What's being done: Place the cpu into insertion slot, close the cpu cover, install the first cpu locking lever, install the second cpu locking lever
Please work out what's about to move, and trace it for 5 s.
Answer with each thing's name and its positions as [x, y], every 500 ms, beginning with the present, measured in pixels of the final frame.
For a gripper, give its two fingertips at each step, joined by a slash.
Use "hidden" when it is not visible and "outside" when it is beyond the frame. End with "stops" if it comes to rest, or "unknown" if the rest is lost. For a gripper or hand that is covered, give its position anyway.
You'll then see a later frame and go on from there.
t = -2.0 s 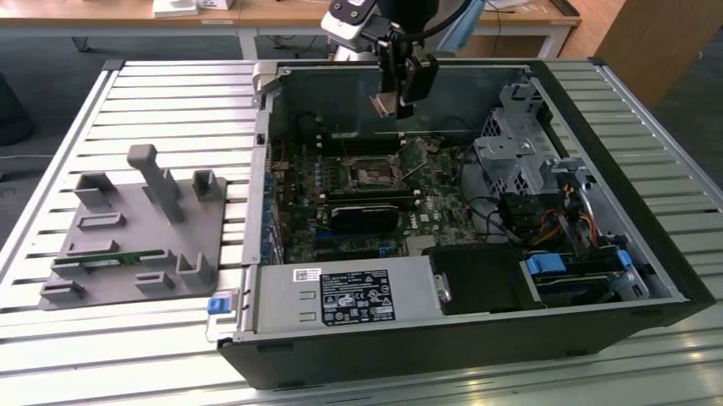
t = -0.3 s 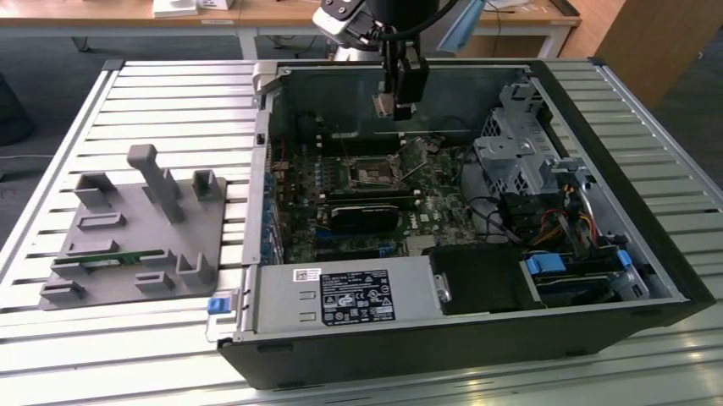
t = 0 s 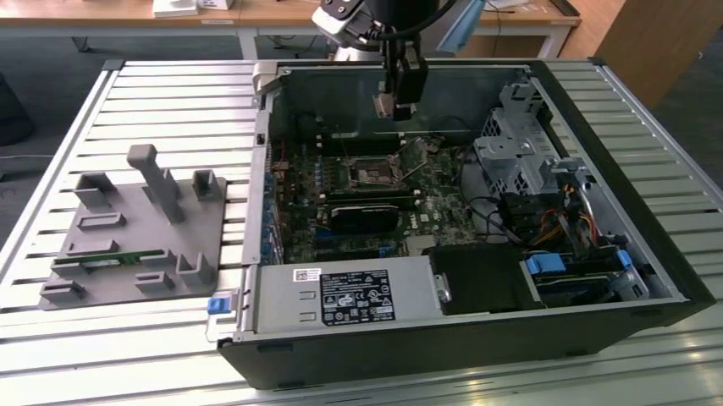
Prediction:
square silver CPU: [390, 105] [390, 105] [391, 106] [391, 107] [391, 109] [391, 111] [391, 113] [390, 114] [390, 116] stops
gripper: [399, 127]/[392, 105] [398, 127]/[393, 106] [398, 128]/[394, 106] [397, 130]/[394, 108] [397, 131]/[394, 110] [397, 133]/[392, 111] [398, 134]/[391, 113] [398, 136]/[390, 114] [397, 137]/[390, 115] stops

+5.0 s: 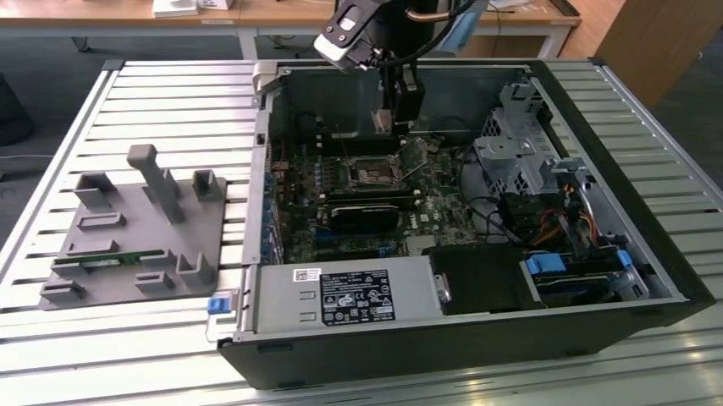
square silver CPU: [390, 121] [390, 123] [389, 125] [389, 126] [389, 128] [388, 130] stops
gripper: [397, 142]/[390, 120] [396, 144]/[390, 123] [396, 147]/[389, 125] [396, 148]/[389, 126] [396, 149]/[389, 127] [395, 151]/[389, 129] [395, 152]/[388, 131] stops

